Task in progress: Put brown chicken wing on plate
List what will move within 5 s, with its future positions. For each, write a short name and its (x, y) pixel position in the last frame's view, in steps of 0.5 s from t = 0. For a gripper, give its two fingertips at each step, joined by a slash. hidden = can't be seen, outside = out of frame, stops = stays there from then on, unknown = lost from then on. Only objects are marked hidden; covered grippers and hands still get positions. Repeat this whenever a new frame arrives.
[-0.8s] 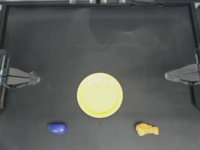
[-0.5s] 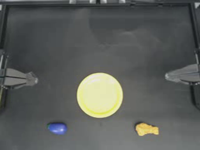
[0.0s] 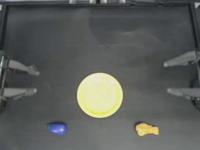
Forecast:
left gripper: (39, 74)/(37, 90) (41, 71)/(37, 96) (41, 72)/(37, 96) (41, 72)/(38, 96) (41, 71)/(37, 96) (40, 71)/(36, 95) (38, 71)/(35, 95) (39, 71)/(35, 95) (41, 71)/(38, 96) (44, 72)/(41, 96) (46, 73)/(44, 96)
right gripper: (164, 65)/(167, 90) (162, 68)/(165, 91) (155, 81)/(158, 103) (154, 98)/(157, 121) (150, 109)/(151, 131) (145, 115)/(146, 137) (143, 119)/(143, 140) (142, 121)/(143, 142) (142, 122)/(142, 137) (141, 121)/(141, 131) (129, 105)/(130, 116)

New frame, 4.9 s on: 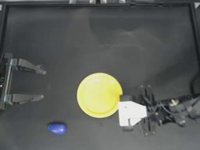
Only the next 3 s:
right gripper: (132, 107)/(133, 118) (113, 96)/(115, 107) (98, 88)/(99, 98) (94, 85)/(96, 95) (93, 82)/(96, 101) (95, 80)/(98, 102) (99, 77)/(101, 99)

